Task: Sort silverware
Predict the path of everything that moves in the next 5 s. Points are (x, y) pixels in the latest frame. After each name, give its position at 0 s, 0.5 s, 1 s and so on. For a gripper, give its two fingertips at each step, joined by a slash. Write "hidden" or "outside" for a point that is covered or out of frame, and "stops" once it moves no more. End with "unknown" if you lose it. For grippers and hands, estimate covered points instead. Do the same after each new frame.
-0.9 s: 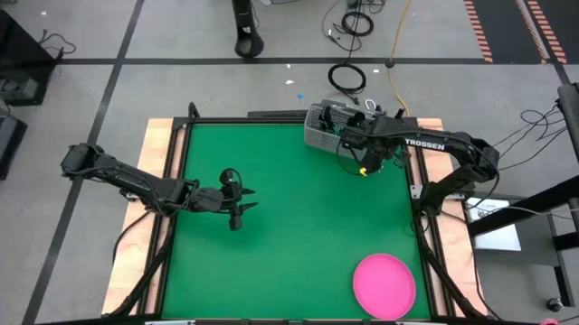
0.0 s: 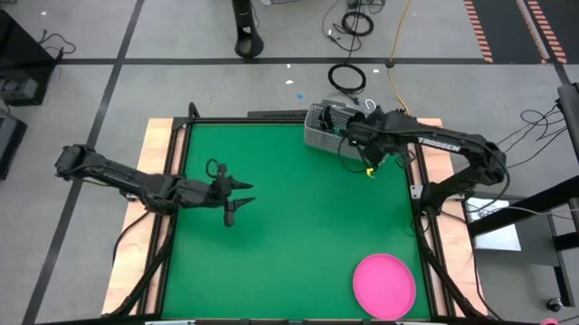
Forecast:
robot's left gripper: (254, 188)/(255, 199) (247, 180)/(248, 192) (231, 173)/(232, 185) (230, 177)/(230, 189) (223, 179)/(224, 190) (225, 184)/(224, 195) (226, 186)/(225, 197) (225, 184)/(225, 194) stops
robot's right gripper: (394, 141)/(390, 136) (372, 158)/(371, 151) (354, 175)/(353, 168) (347, 185)/(346, 179) (347, 187)/(347, 181) (346, 189)/(345, 183) (348, 200)/(346, 194) (349, 186)/(349, 180) (354, 184)/(355, 179) (354, 187)/(354, 181) (355, 194)/(355, 189)

